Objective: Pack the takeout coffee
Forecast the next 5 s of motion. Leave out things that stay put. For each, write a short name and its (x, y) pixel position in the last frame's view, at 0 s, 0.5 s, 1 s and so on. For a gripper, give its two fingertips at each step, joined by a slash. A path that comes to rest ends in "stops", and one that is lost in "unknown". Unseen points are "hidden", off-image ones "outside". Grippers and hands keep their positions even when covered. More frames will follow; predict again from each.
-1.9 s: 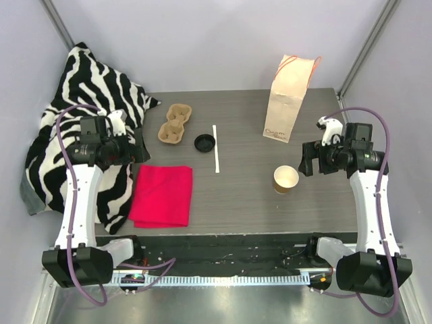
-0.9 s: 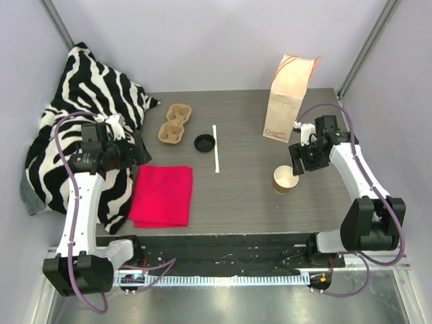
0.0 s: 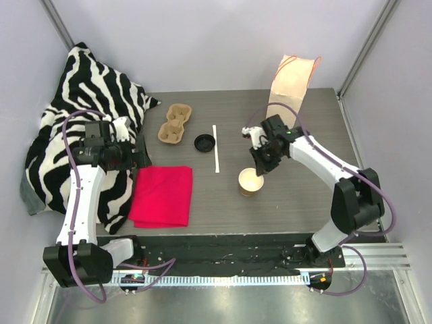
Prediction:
brown paper cup: (250, 182) (229, 184) stops
black cup lid: (205, 143) (205, 143) (205, 143) (205, 143) (205, 143) (206, 120) (219, 126) (226, 140) (228, 147) (227, 150) (225, 151)
robot's left gripper: (128, 165)/(151, 163) (134, 164)/(157, 167) (172, 135)/(186, 148) (196, 139)/(200, 154) (202, 145)/(202, 150) (210, 134)/(210, 134) (223, 130)/(223, 131) (221, 139)/(221, 139) (224, 146)/(224, 146) (224, 150)/(224, 150) (225, 155)/(221, 154)
robot's right gripper: (259, 174)/(259, 174) (235, 176)/(241, 171) (239, 162)/(253, 150) (257, 155)/(274, 146) (259, 152)/(276, 144) (266, 128)/(283, 115) (274, 127)/(289, 103) (249, 143)/(254, 124) (239, 145)/(241, 132) (234, 144)/(236, 136) (233, 142)/(233, 142)

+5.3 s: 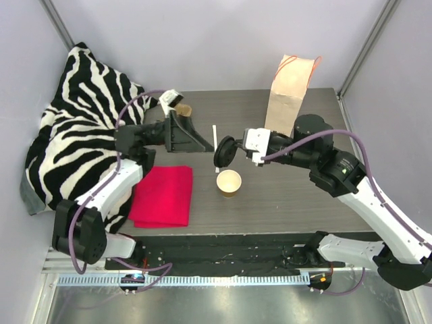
black cup lid: (225, 152) (227, 169) (226, 174) (227, 176) stops
robot's left gripper: (213, 148)/(205, 147) (156, 121)/(172, 120) (145, 145)/(165, 139) (148, 147)/(167, 141) (148, 149)/(168, 142) (149, 150)/(168, 143) (151, 151)/(169, 144) stops
robot's right gripper: (235, 142)/(235, 141) (235, 160)/(235, 160) (233, 163)/(233, 163) (235, 169)/(235, 169) stops

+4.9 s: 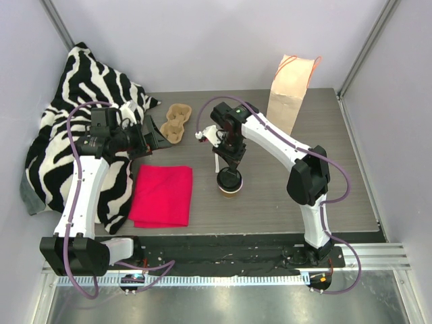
robot's left gripper: (152, 152)/(170, 144) (152, 153)/(171, 145) (153, 153)/(171, 145) (153, 154)/(171, 146) (153, 154)/(171, 146) (153, 154)/(171, 146) (155, 151)/(172, 145) (161, 142)/(176, 137) (191, 167)/(198, 165) (223, 175)/(223, 175) (223, 178)/(223, 178)
robot's right gripper: (234, 169)/(234, 169) (234, 167)/(234, 167) (234, 171)/(234, 171) (234, 170)/(234, 170) (233, 170)/(233, 170) (232, 174)/(234, 169) (228, 172)/(233, 161) (241, 154)/(244, 152) (230, 177)/(230, 177) (227, 183)/(227, 183) (226, 185)/(226, 185)

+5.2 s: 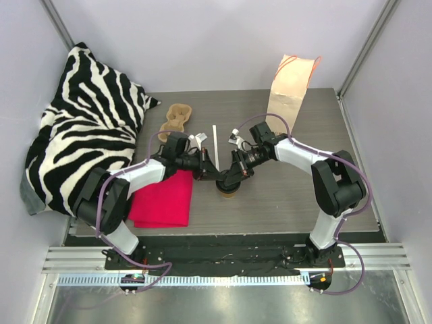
robot's left gripper: (222, 178)/(222, 178) (222, 178)/(222, 178) (221, 179)/(221, 179) (221, 178)/(221, 178) (221, 178)/(221, 178) (220, 174)/(220, 174) (232, 181)/(232, 181) (229, 190)/(229, 190) (214, 170)/(216, 169) (204, 174)/(206, 174) (203, 177)/(204, 176)
robot's right gripper: (226, 185)/(226, 185) (225, 174)/(225, 174) (229, 187)/(229, 187) (227, 174)/(227, 174) (227, 182)/(227, 182) (228, 177)/(228, 177) (228, 176)/(228, 176) (228, 178)/(228, 178) (232, 176)/(233, 176) (243, 192)/(244, 192) (237, 181)/(238, 181)

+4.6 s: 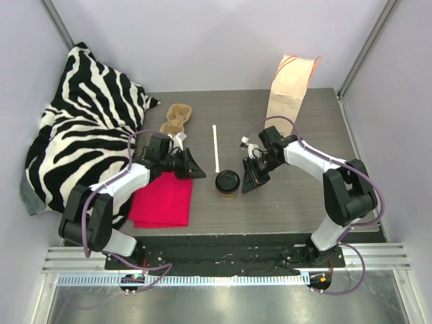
brown paper cup: (228, 184) (225, 183) (223, 182) (234, 182) (240, 182) stops
black cup lid: (227, 182) (225, 180) (223, 179) (234, 179) (240, 178) stops
robot's left gripper: (204, 176)/(205, 175) (203, 177)/(204, 176) (208, 182)/(209, 182) (225, 188)/(226, 188) (217, 184)/(219, 183) (238, 158)/(238, 157) (245, 160)/(245, 160) (245, 161)/(245, 161) (237, 169)/(237, 169) (241, 162)/(241, 162) (238, 164)/(238, 164)
robot's right gripper: (243, 192)/(244, 192) (235, 179)/(237, 179) (235, 168)/(237, 168) (255, 164)/(257, 165) (259, 162)/(260, 162) (247, 172)/(247, 172) (245, 178)/(246, 178) stops

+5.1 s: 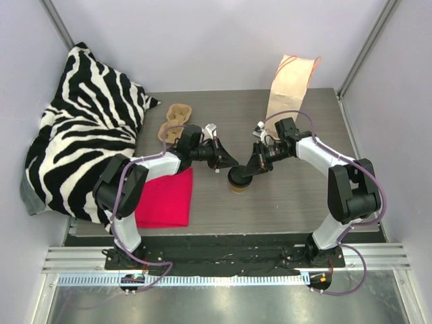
brown paper cup: (240, 180) (240, 180) (240, 180) (240, 180) (240, 180) (240, 180) (241, 176) (239, 169) (237, 152) (235, 130) (234, 124)
black cup lid: (240, 176) (240, 176) (240, 176) (240, 176) (240, 176) (240, 176) (241, 171) (239, 164) (237, 148) (235, 125) (234, 120)
robot's left gripper: (238, 164)/(238, 164) (242, 165)/(242, 165) (241, 170)/(241, 170) (241, 170)/(241, 170) (241, 170)/(241, 170) (217, 144)/(227, 137) (189, 153)/(200, 142) (179, 147)/(189, 135) (175, 146)/(185, 134) (166, 149)/(176, 137) (152, 149)/(164, 137)
robot's right gripper: (243, 175)/(243, 175) (239, 170)/(239, 170) (239, 171)/(239, 171) (238, 182)/(238, 182) (237, 174)/(239, 175) (247, 174)/(260, 172) (238, 185)/(254, 181) (231, 179)/(248, 177) (230, 163)/(247, 162) (225, 138)/(241, 138) (224, 140)/(242, 139)

